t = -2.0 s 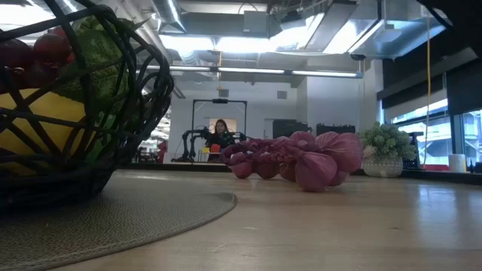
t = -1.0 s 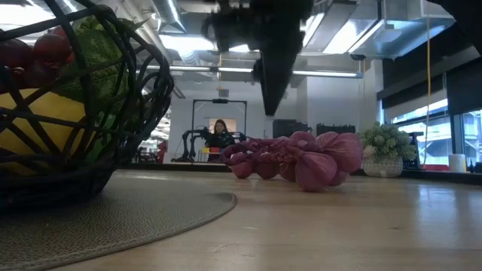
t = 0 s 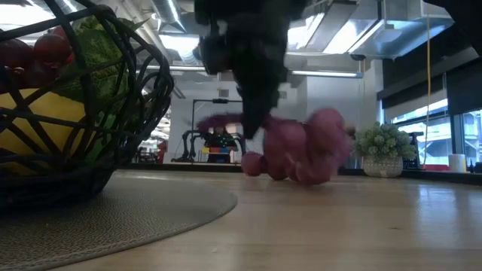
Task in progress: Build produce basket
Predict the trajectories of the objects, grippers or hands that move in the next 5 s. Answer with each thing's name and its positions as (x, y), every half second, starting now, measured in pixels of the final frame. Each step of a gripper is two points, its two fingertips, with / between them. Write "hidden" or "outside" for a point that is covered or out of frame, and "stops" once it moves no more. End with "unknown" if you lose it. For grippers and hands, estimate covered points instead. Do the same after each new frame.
string of red onions: (297, 146) (283, 89) (261, 50) (247, 40) (233, 31) (220, 21) (221, 21) (221, 21) (208, 23) (208, 21) (195, 17)
robot's right gripper: (250, 136)/(250, 137) (237, 45)/(238, 46) outside outside outside outside outside outside outside outside outside

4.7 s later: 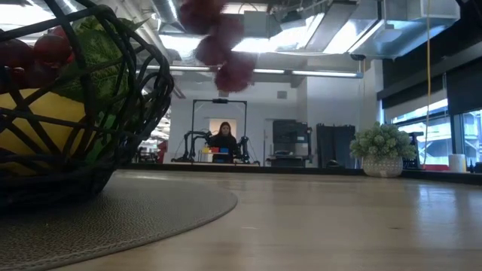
string of red onions: (212, 20) (183, 16) (155, 12) (102, 2) (51, 2) hidden hidden hidden (22, 9) (28, 10) (36, 11)

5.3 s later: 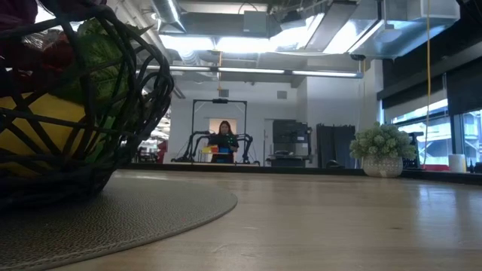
robot's left gripper: outside outside outside (4, 36)/outside outside outside outside outside outside outside outside

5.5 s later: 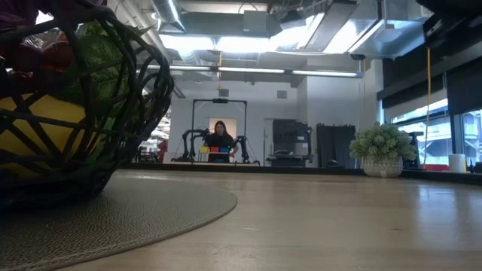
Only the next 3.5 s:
robot's left gripper: outside (84, 9)/(84, 9) (66, 34)/(66, 34) stops
robot's right gripper: outside (399, 25)/(399, 25) (400, 44)/(400, 44) (396, 48)/(396, 49) stops

